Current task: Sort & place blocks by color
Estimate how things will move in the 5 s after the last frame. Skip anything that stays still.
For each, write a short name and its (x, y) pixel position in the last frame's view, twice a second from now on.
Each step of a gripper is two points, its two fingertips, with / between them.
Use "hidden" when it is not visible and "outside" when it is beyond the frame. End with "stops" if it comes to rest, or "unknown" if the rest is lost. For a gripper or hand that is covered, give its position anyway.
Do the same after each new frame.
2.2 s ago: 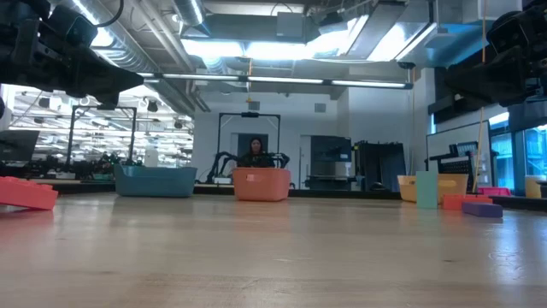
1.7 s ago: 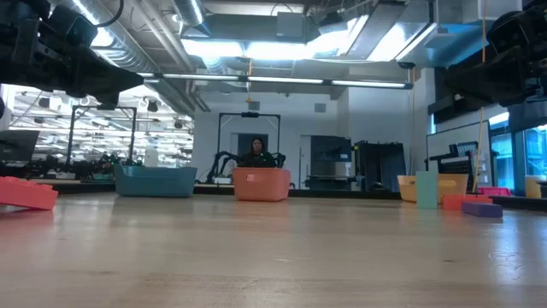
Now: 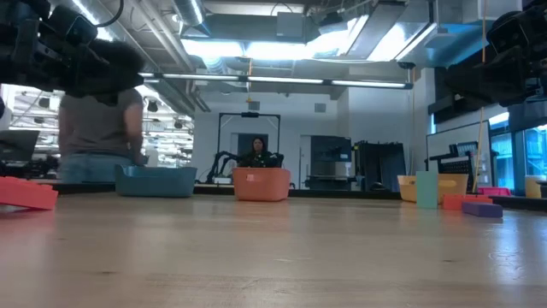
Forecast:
robot's left gripper: (141, 82)/(141, 82) (141, 82)/(141, 82) (141, 82)/(141, 82) (141, 82)/(141, 82) (141, 82)/(141, 82) (141, 82)/(141, 82) (143, 45)/(143, 45) outside (159, 26)/(155, 8) outside outside

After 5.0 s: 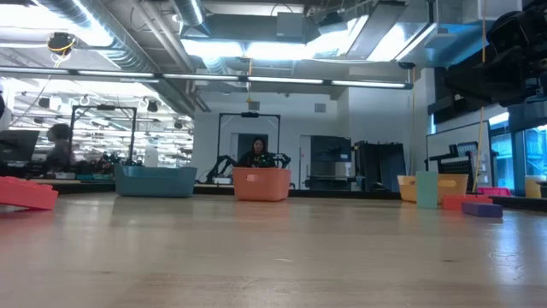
large red studded block: (24, 193) (24, 193) (24, 193) (24, 193) (24, 193) (24, 193) (29, 184) (141, 47) hidden hidden hidden
robot's left gripper: outside (45, 96)/(77, 81) (38, 136)/(68, 134) (9, 171)/(44, 174) (1, 192)/(39, 194) outside/(32, 200) (8, 194)/(27, 196) (163, 50)/(170, 39) outside outside outside

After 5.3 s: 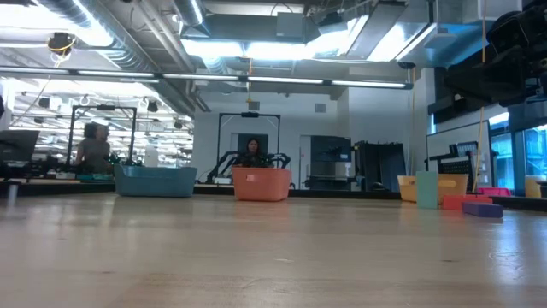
large red studded block: hidden hidden (164, 97) (157, 155) (156, 176) hidden hidden hidden hidden hidden hidden
robot's left gripper: outside (169, 38)/(174, 30) (161, 103)/(170, 99) (153, 162)/(162, 162) (157, 182)/(168, 182) (155, 178)/(168, 177) (188, 90)/(196, 80) outside outside outside outside
robot's right gripper: (442, 85)/(440, 86) (442, 85)/(440, 86) (442, 85)/(440, 86) (442, 85)/(440, 86) (442, 85)/(440, 86) (442, 85)/(440, 86) (442, 85)/(440, 86) (442, 85)/(440, 86) (442, 85)/(440, 86) (448, 22)/(445, 25) outside

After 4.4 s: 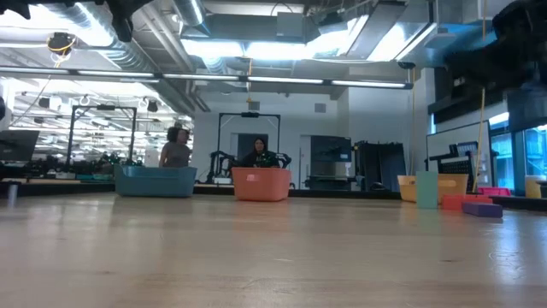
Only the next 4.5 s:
red studded block: (467, 203) (467, 203) (467, 203) (467, 203) (467, 203) (468, 203) (475, 192) (469, 134) (372, 78) (308, 45)
robot's left gripper: outside outside outside (165, 3)/(165, 3) (167, 8)/(167, 8) (167, 8)/(167, 8) (166, 3)/(166, 3) (167, 6)/(167, 5) (171, 16)/outside (180, 26)/outside
robot's right gripper: (442, 59)/(440, 61) outside (417, 33)/(417, 39) (475, 138)/(489, 144) (455, 179)/(465, 180) (456, 204)/(462, 202) (471, 204)/(473, 203) (464, 137)/(470, 141) (347, 62)/(353, 76) (298, 37)/(304, 52)

